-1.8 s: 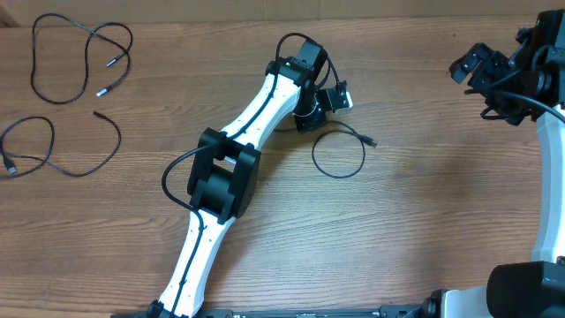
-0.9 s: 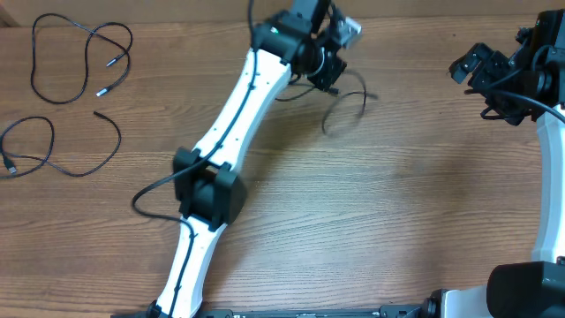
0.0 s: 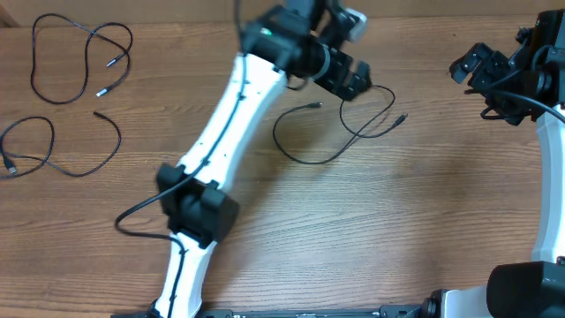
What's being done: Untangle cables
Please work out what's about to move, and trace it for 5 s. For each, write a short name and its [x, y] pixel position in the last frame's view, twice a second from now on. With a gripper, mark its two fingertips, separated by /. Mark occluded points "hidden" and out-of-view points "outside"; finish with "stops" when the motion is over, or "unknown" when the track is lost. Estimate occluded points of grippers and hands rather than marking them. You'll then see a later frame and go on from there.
black USB cable with black plugs: [340, 125] [340, 125] [340, 125] [340, 125] [344, 91] [313, 90] [270, 134] [214, 142] [223, 139] [250, 137] [177, 170]
robot's left gripper: [335, 68]/[371, 86] [348, 101]/[378, 119] [369, 111]/[391, 126] [382, 116]/[382, 116] [360, 41]/[361, 41] outside [244, 61]/[244, 60] [161, 87]/[161, 87] [152, 69]/[152, 69] [207, 82]/[207, 82] [151, 102]/[151, 102]

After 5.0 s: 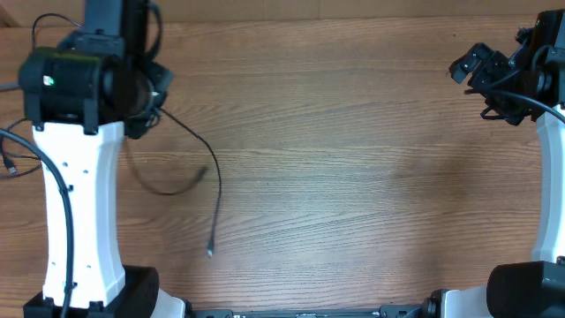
black USB cable with black plugs: [177, 170] [162, 181] [133, 193] [115, 201] [97, 209] [79, 217] [76, 216] [74, 215] [74, 215] [73, 216] [70, 221]
robot's left gripper: [151, 102]/[151, 102] [126, 150]/[126, 150] [65, 190]/[65, 190] [45, 212]/[45, 212] [3, 238]/[3, 238] outside outside outside outside/[8, 210] outside outside

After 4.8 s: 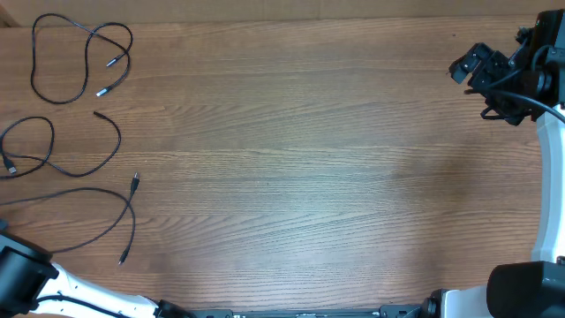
black USB cable with black plugs: [71, 221] [68, 220] [65, 220] [64, 220] [64, 220] [64, 220] [64, 221] [64, 228] [63, 236] [61, 241] [60, 244]
robot's left gripper: outside outside outside outside [71, 191]/[86, 159] [86, 202]/[101, 173] [79, 207]/[90, 189] [87, 210]/[87, 209] [65, 245]/[65, 244] [53, 230]/[62, 205] [19, 279]/[28, 236]

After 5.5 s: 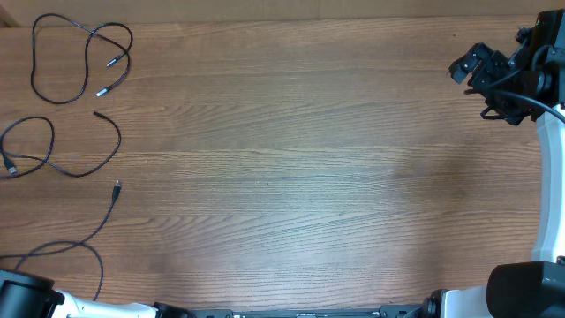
black USB cable with black plugs: [60, 246] [60, 246] [60, 245] [60, 239] stops
robot's left gripper: outside outside outside [2, 243]/[6, 228] [2, 240]/[14, 211] [20, 225]/[31, 185] [74, 236]/[86, 201] [52, 229]/[67, 186] [96, 263]/[110, 222] [97, 260]/[105, 236] [101, 250]/[102, 246]

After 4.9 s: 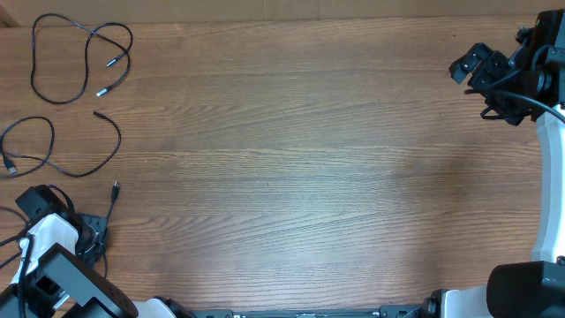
robot's left gripper: [100, 252]/[102, 244] [108, 245]/[108, 245] [114, 231]/[114, 231] [103, 219]/[103, 219] [96, 206]/[95, 203] [68, 234]/[69, 209] [9, 274]/[17, 240] [9, 284]/[16, 255] outside/[3, 243] outside/[8, 247] outside

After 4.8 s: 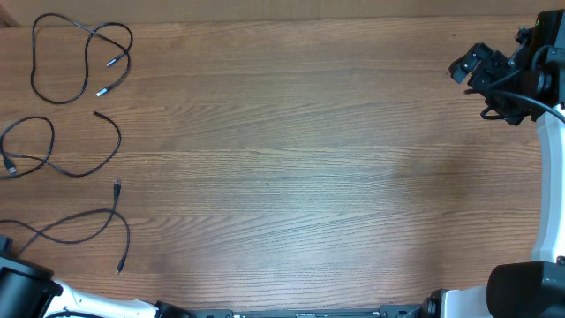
robot's left gripper: outside/[2, 257] outside outside outside [97, 109]/[120, 78] [160, 106]/[200, 92] [171, 107]/[216, 97] [151, 122]/[204, 112] [159, 149]/[209, 139] [167, 151]/[215, 142] [172, 154]/[218, 146]
robot's right gripper: [454, 69]/[491, 98] [454, 69]/[491, 98] [454, 69]/[491, 98] [454, 69]/[491, 98] [454, 69]/[491, 98] [436, 65]/[468, 94] [439, 95]/[477, 125] [474, 125]/[524, 152] [469, 151]/[515, 178] stops

